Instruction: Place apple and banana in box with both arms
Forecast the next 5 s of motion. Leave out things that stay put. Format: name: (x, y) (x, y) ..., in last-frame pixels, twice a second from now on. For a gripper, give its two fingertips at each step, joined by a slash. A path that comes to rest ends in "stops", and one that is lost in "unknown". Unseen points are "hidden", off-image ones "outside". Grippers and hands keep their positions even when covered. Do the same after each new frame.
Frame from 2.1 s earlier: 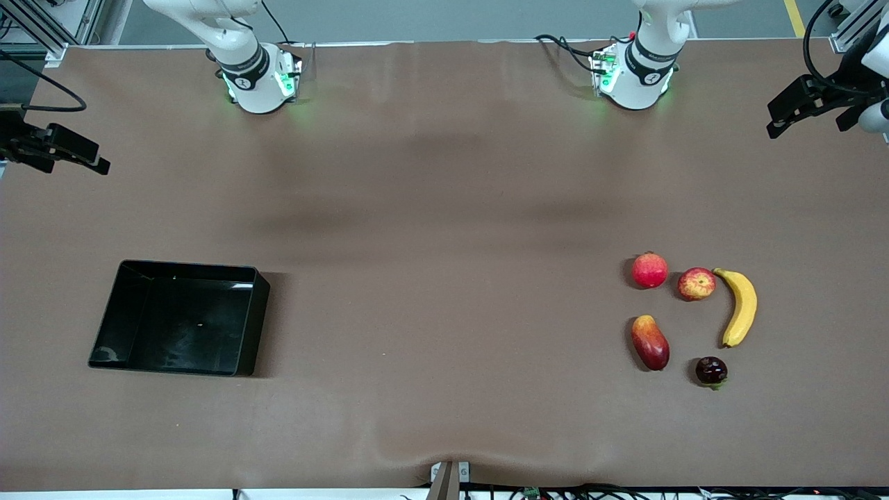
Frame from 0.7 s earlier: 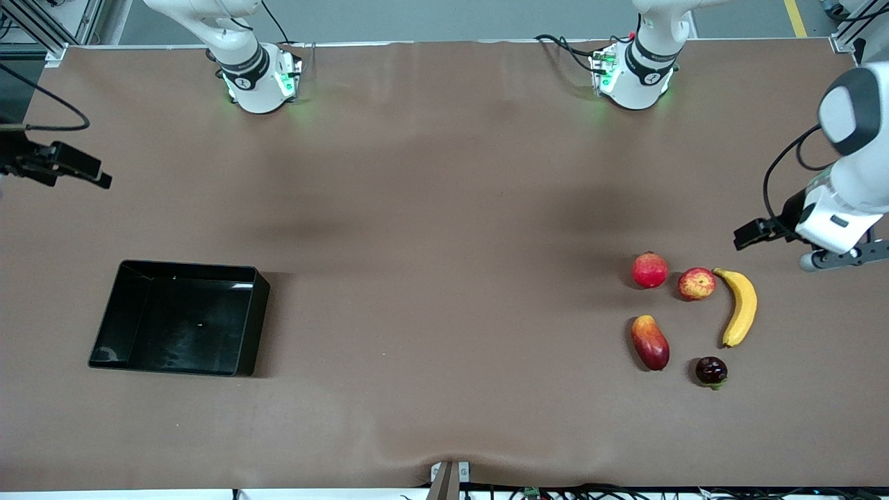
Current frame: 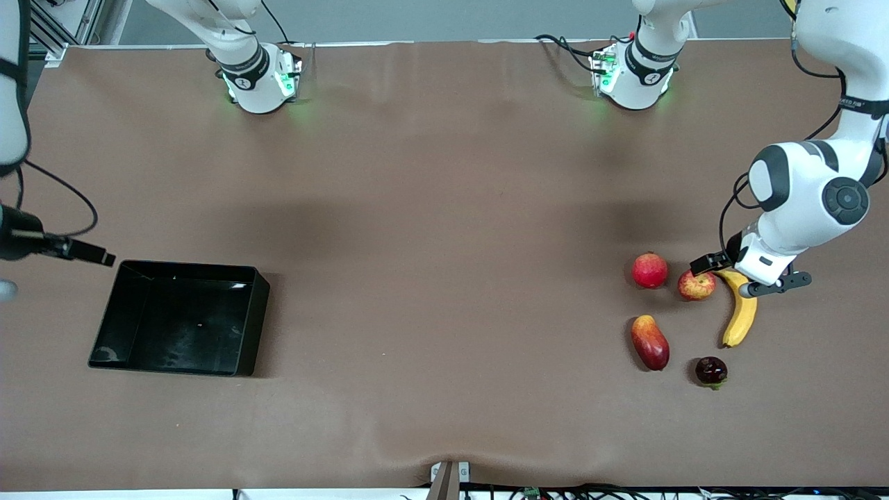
black box: (179, 318) (179, 318) (179, 318) (179, 318) (179, 318) (188, 321) (265, 326) (377, 301) (429, 282) (474, 265) (474, 265)
red-yellow apple: (696, 283) (696, 283) (698, 281) (708, 267) (702, 256) (684, 256) (691, 255) stops
robot's left gripper: (695, 273)/(731, 265) (682, 286)/(715, 278) (685, 291)/(710, 285) (699, 270)/(728, 264) (686, 264)/(717, 256) (671, 265)/(702, 256) (677, 263)/(709, 254) (681, 264)/(713, 254) stops
robot's right gripper: (67, 251)/(109, 259) (96, 273)/(132, 283) (95, 304)/(131, 308) (106, 305)/(139, 306) (121, 307)/(126, 307) (118, 317)/(119, 317) (199, 323)/(200, 323) (316, 291)/(317, 291) (398, 249)/(399, 249) (399, 246)/(416, 248) (376, 248)/(414, 254)

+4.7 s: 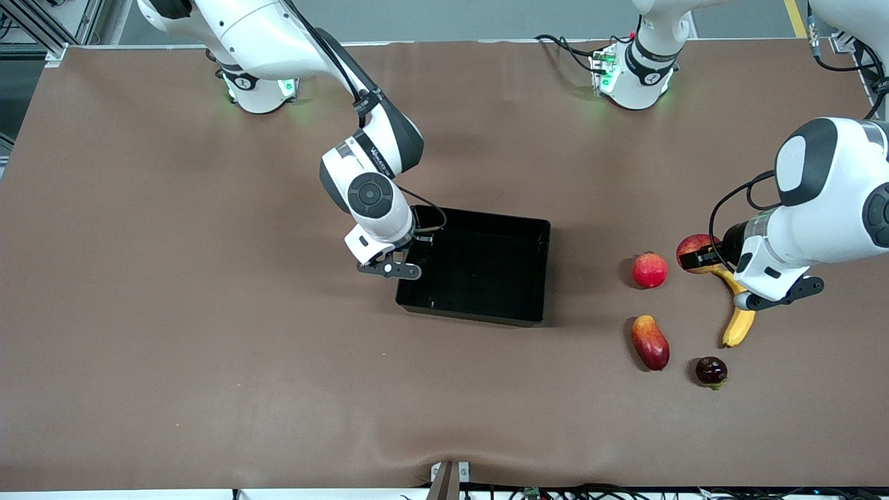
red-yellow apple: (699, 253) (689, 249) (615, 243) (550, 243) (510, 250) hidden hidden (501, 258) stops
robot's left gripper: (684, 261)/(716, 252) (675, 257)/(707, 248) (599, 252)/(630, 238) (536, 251)/(563, 236) (498, 261)/(524, 246) (490, 272)/(514, 258) (489, 276)/(519, 257) (564, 299)/(601, 278) (668, 299)/(709, 286) (722, 297)/(761, 290) (728, 303)/(764, 305)
robot's right gripper: (393, 246)/(421, 249) (351, 262)/(388, 270) (249, 308)/(287, 318) (169, 320)/(209, 326) (155, 285)/(198, 290) (129, 257)/(175, 262) (99, 228)/(148, 229) (66, 197)/(118, 197) (64, 183)/(117, 184) (57, 187)/(112, 185) (63, 179)/(117, 176)

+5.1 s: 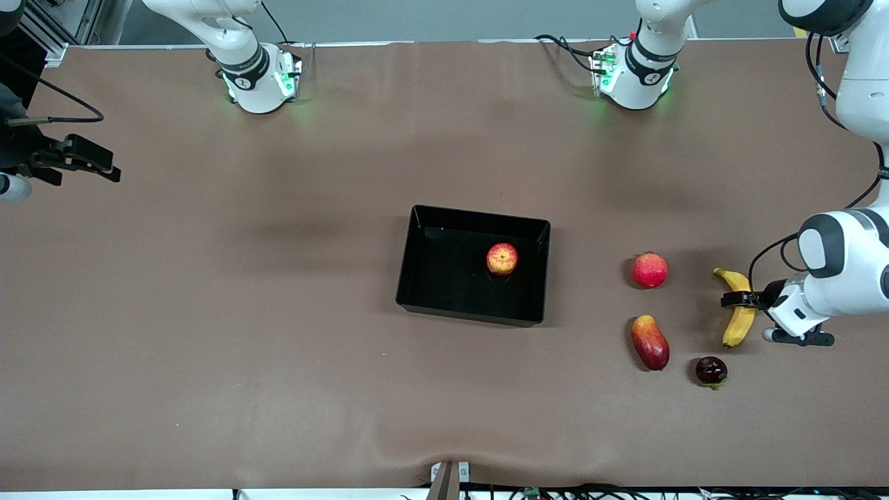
yellow banana: (742, 306) (739, 304) (725, 290) (661, 279) (555, 268) (485, 264) (454, 258) (450, 269) stops
robot's left gripper: (725, 303)/(759, 306) (735, 301)/(749, 303) (743, 284)/(759, 286) (657, 273)/(674, 272) (550, 261)/(566, 257) (478, 257)/(493, 252) (448, 253)/(462, 250) (444, 267)/(463, 265) (462, 294)/(501, 289) (593, 290)/(642, 285) (706, 254)/(761, 243)

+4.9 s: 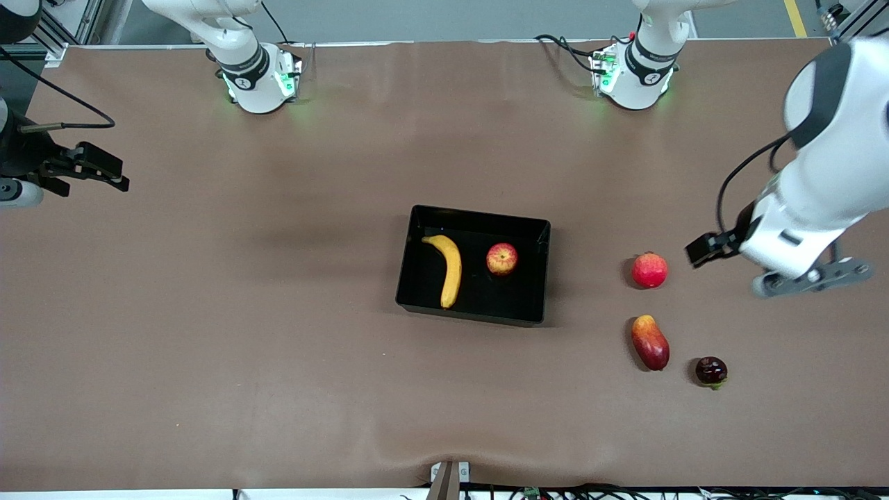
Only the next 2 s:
robot's left gripper: (697, 262)/(751, 251) (746, 212)/(809, 202) (755, 186)/(818, 177) (768, 156)/(830, 149) (762, 150)/(823, 144)

